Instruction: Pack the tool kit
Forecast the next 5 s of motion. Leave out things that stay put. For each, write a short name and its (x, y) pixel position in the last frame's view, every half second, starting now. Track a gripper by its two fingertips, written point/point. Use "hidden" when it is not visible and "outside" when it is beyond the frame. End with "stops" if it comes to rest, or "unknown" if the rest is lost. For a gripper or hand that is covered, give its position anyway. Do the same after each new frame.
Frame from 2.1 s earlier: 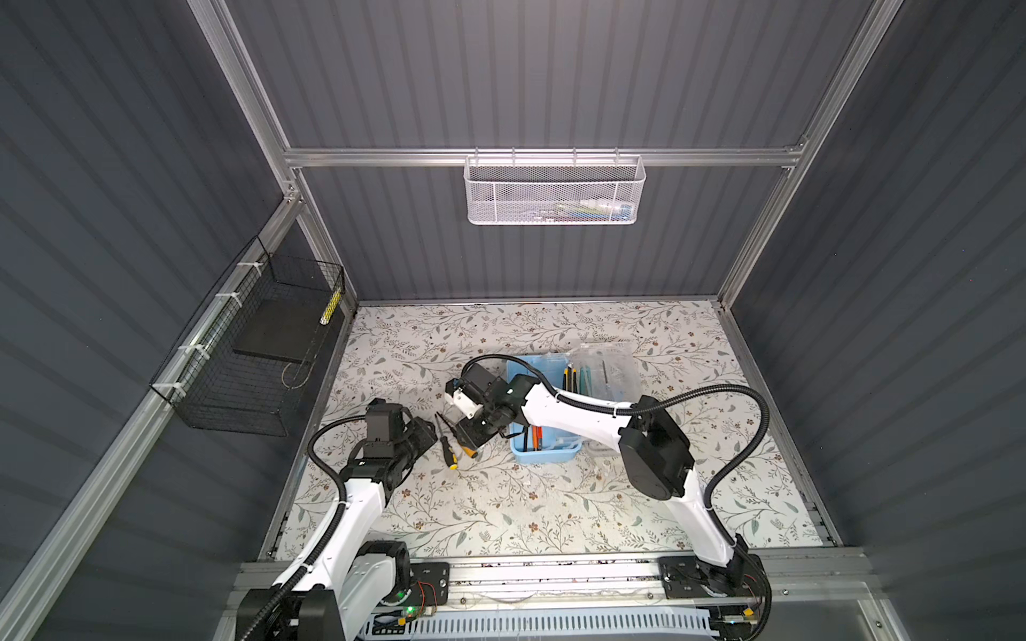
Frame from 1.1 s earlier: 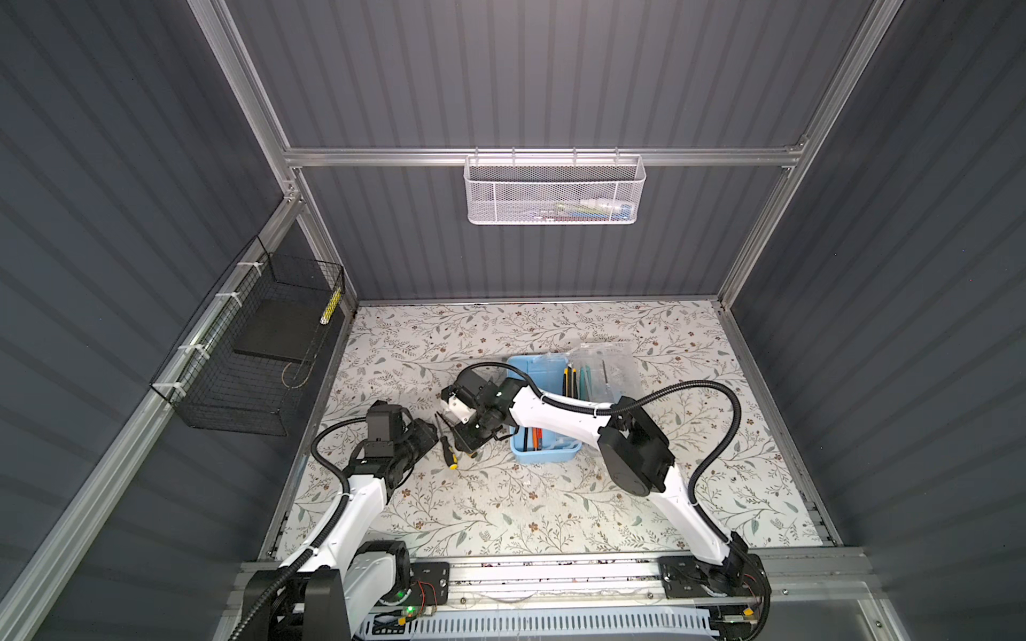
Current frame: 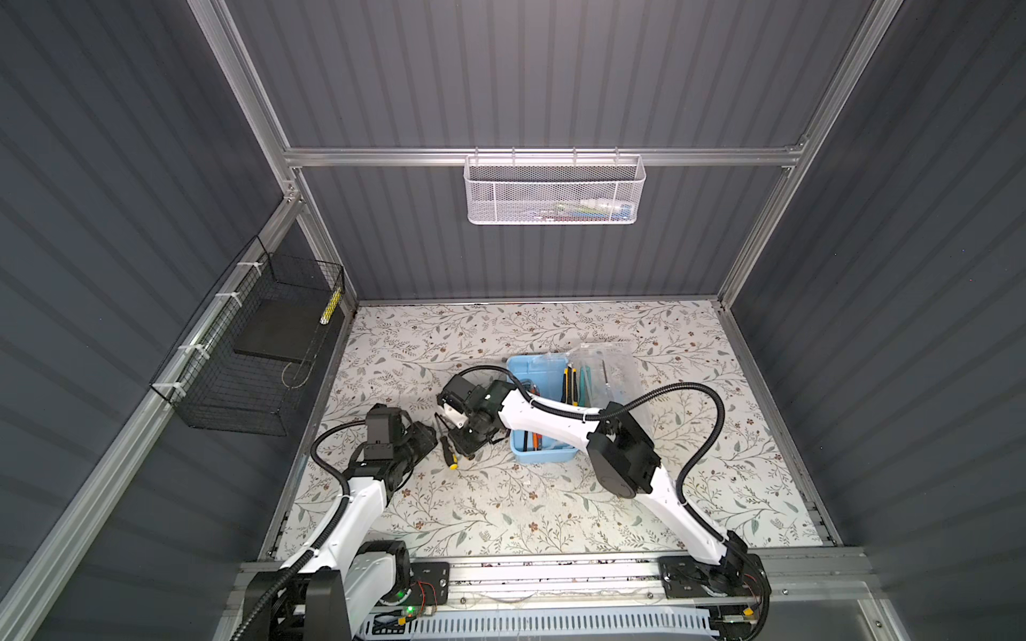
orange-handled screwdriver: (455, 436) (455, 435) (459, 430) (502, 402) (564, 369) (595, 380) (598, 388) stops
robot's left gripper: (421, 443)/(433, 431) (421, 444)/(433, 432) (421, 441)/(433, 429) (420, 431)/(432, 420) (422, 428)/(434, 417) (423, 426)/(435, 415) (426, 424)/(438, 414) (427, 412)/(440, 402) (427, 421)/(439, 411) (431, 440)/(443, 429) (433, 443)/(445, 432)
robot's right gripper: (456, 449)/(466, 442) (459, 449)/(467, 443) (467, 450)/(474, 445) (482, 430)/(488, 426) (573, 393)/(581, 392) (594, 397)/(601, 396) (592, 399)/(607, 398) (581, 383)/(594, 381) (501, 401)/(511, 396) (465, 418)/(474, 411) (465, 432)/(475, 424)

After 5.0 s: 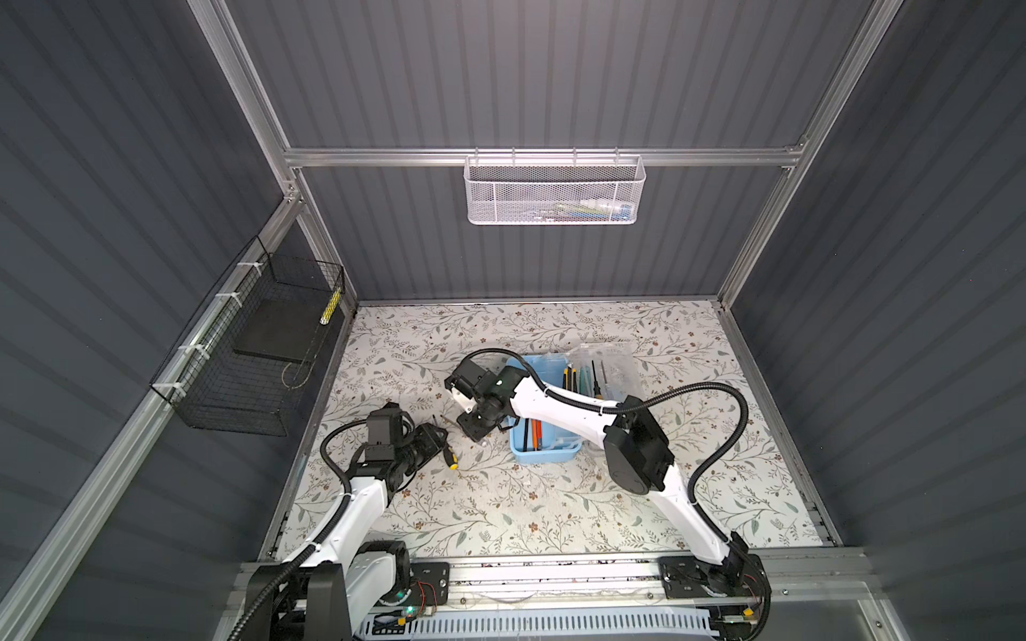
clear-handled screwdriver: (462, 429) (462, 429) (462, 429) (462, 429) (462, 429) (465, 426) (532, 408) (600, 389) (623, 384) (618, 388) (616, 389)
robot's right gripper: (465, 432)/(475, 424) (466, 437)/(476, 429) (466, 438)/(474, 431) (465, 439)/(472, 433) (465, 438)/(471, 434) (470, 437)/(475, 434) (525, 399)/(530, 396) (619, 391)/(624, 390) (625, 395)/(631, 395) (618, 390)/(635, 390) (546, 365)/(564, 359)

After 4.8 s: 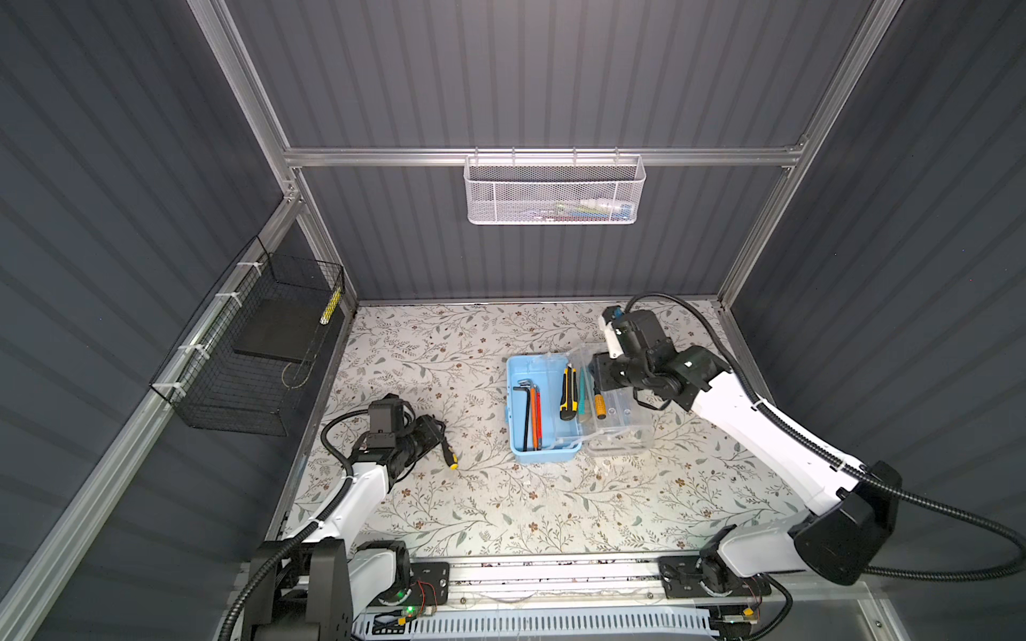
black and yellow screwdriver: (447, 447) (447, 447) (447, 447) (447, 447) hidden hidden (451, 445) hidden (619, 372) (632, 388) (632, 389)
robot's left gripper: (430, 436)/(443, 425) (426, 434)/(438, 423) (422, 441)/(432, 429) (420, 447)/(430, 435) (420, 450)/(430, 437) (420, 450)/(430, 437) (416, 437)/(426, 425) (416, 420)/(426, 408) (482, 383)/(495, 376) (504, 377)/(518, 372) (501, 379)/(515, 374)
robot's right gripper: (590, 368)/(606, 365) (486, 396)/(504, 386) (445, 435)/(460, 425) (438, 453)/(453, 443) (439, 456)/(452, 446) (444, 456)/(452, 449) (455, 450)/(461, 444) (512, 390)/(520, 386) (614, 384)/(623, 383) (630, 398)/(640, 397) (626, 399)/(641, 399)

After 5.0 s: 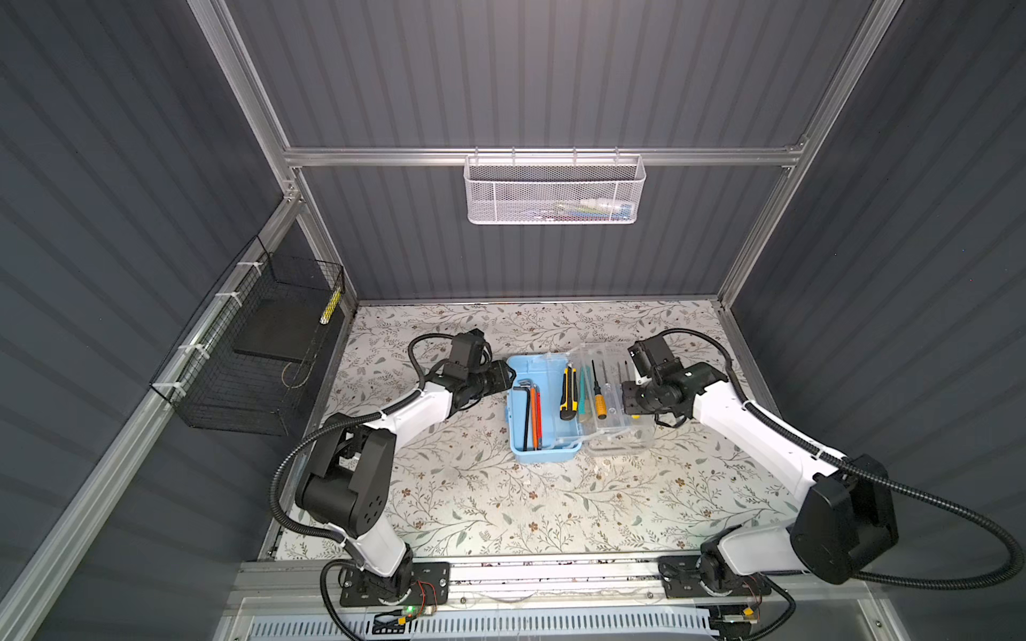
robot's right gripper: (626, 399)/(641, 399) (631, 384)/(651, 384) (675, 407)/(697, 418) (660, 427)/(678, 439) (649, 423)/(665, 435) (642, 424)/(656, 435) (639, 430)/(651, 440) (641, 430)/(646, 434) (644, 424)/(646, 425) (657, 418)/(659, 420) (668, 403)/(670, 403)

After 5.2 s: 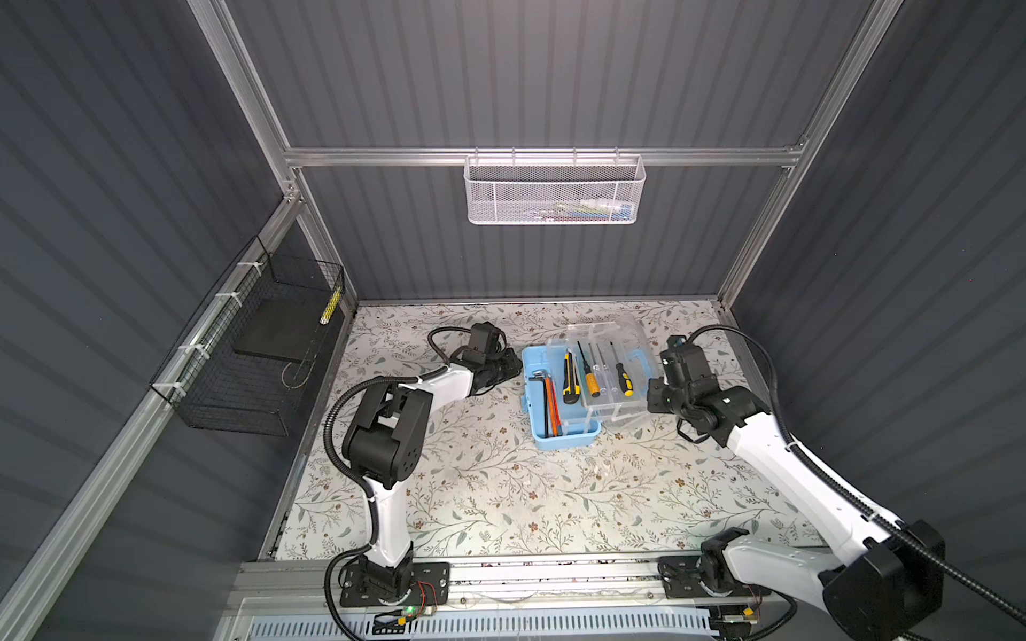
orange-handled screwdriver: (587, 369) (561, 369) hidden hidden hidden (542, 385) stops
clear-handled screwdriver: (606, 370) (582, 369) hidden hidden hidden (559, 383) stops
black and yellow screwdriver: (622, 370) (596, 369) hidden hidden hidden (572, 385) stops
blue toolbox with clear lid: (588, 383) (571, 380) (562, 387) stops
robot's left gripper: (516, 367)/(523, 364) (513, 367)/(520, 364) (514, 366)/(521, 362) (505, 370)/(514, 366) (489, 396)/(506, 390) (488, 416)/(511, 411) (503, 413)/(527, 413) (504, 403)/(528, 404) (499, 401)/(525, 401) (494, 400)/(520, 400) (486, 398)/(512, 398)
robot's right gripper: (658, 388)/(661, 388) (619, 371)/(622, 370) (556, 383)/(570, 377) (548, 376)/(568, 369) (583, 344)/(602, 345) (565, 320)/(585, 322) (559, 318)/(577, 319) (551, 316)/(567, 316) (539, 326)/(555, 323) stops

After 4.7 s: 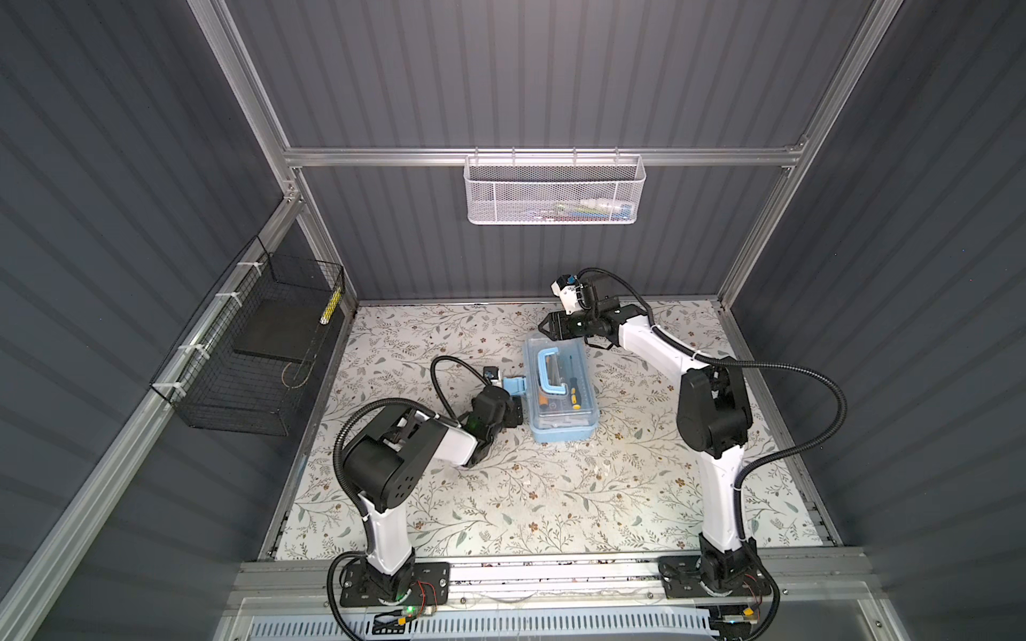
robot's left gripper: (491, 399)/(517, 398) (486, 399)/(512, 399) (489, 390)/(516, 390) (494, 384)/(519, 383) (501, 382)/(523, 379) (508, 381)/(528, 379) (511, 382)/(530, 379) (506, 385)/(522, 381) stops
robot's right gripper: (539, 328)/(554, 325) (540, 330)/(555, 326) (540, 331)/(555, 328) (542, 334)/(557, 331) (558, 336)/(575, 335) (582, 333)/(602, 336) (600, 367)/(619, 372) (588, 364)/(606, 368) (582, 364)/(600, 368) (576, 364)/(594, 368) (575, 367)/(592, 371)

